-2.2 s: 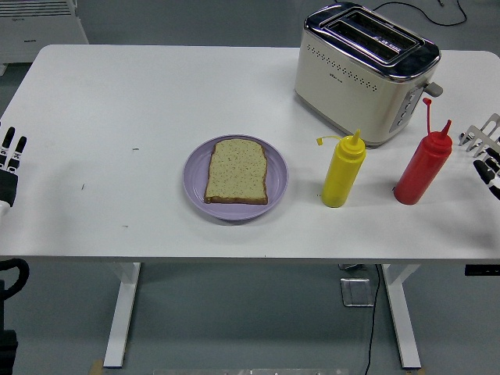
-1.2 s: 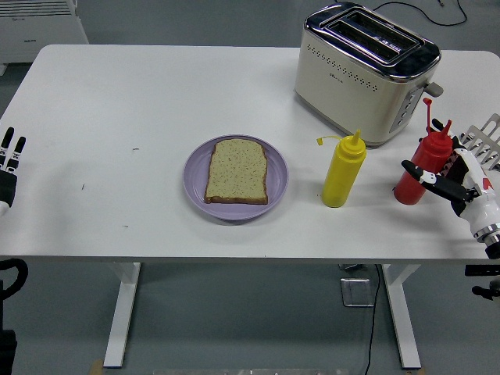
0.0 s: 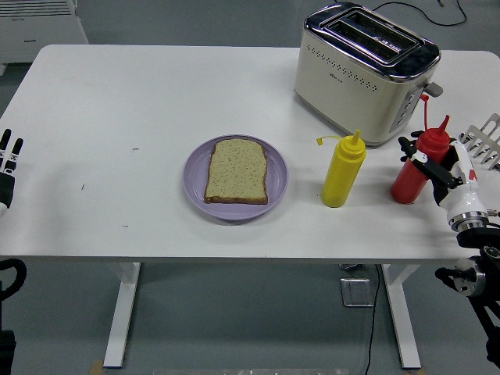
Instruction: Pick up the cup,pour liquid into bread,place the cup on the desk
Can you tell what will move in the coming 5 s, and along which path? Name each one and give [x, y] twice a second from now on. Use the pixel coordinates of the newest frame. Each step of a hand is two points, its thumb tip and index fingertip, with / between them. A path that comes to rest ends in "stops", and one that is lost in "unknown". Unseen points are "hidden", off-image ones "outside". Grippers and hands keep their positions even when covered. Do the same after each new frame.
red squeeze bottle: [421, 164] [432, 166] [441, 159] [463, 113] [439, 49] [372, 24] [350, 26] [334, 45] [337, 51] [409, 6] [472, 43]
right robot hand: [402, 140]/[413, 134] [413, 133]/[423, 137] [423, 125]/[433, 131] [437, 82]/[448, 86] [398, 40]/[406, 34] [325, 44]/[331, 9] [305, 52]/[305, 10] [295, 74]/[289, 36] [297, 76]/[291, 47] [355, 0]/[363, 0] [439, 12]/[451, 10]

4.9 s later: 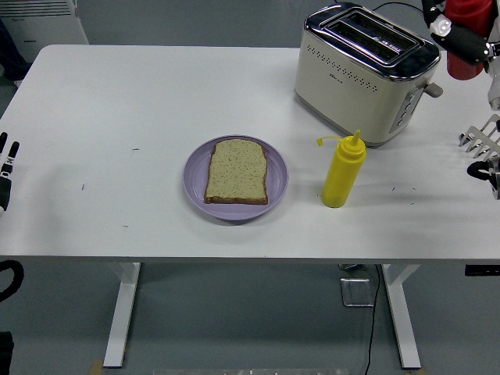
red squeeze bottle: [468, 28] [487, 103] [455, 139] [428, 155] [427, 163] [420, 161] [420, 162] [420, 164] stops
right robot hand: [426, 2]/[439, 0] [491, 48]/[498, 52] [448, 99]/[456, 105] [411, 120]/[420, 123] [412, 128]/[420, 128] [408, 127]/[416, 127] [407, 127]/[415, 128] [405, 131]/[412, 130] [402, 138]/[416, 123] [405, 141]/[434, 111] [426, 134]/[458, 102]

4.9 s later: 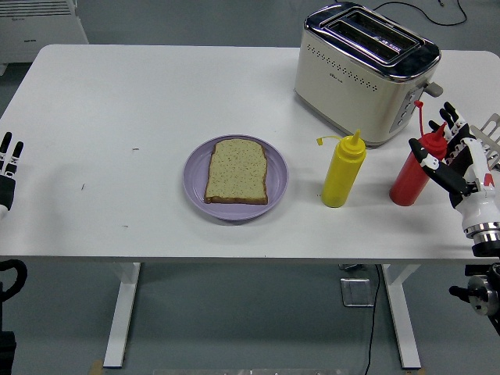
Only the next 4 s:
right robot hand: [412, 141]/[447, 105] [481, 105]/[498, 90] outside outside [494, 127]/[498, 111] [492, 127]/[498, 112] [491, 130]/[498, 114] stops

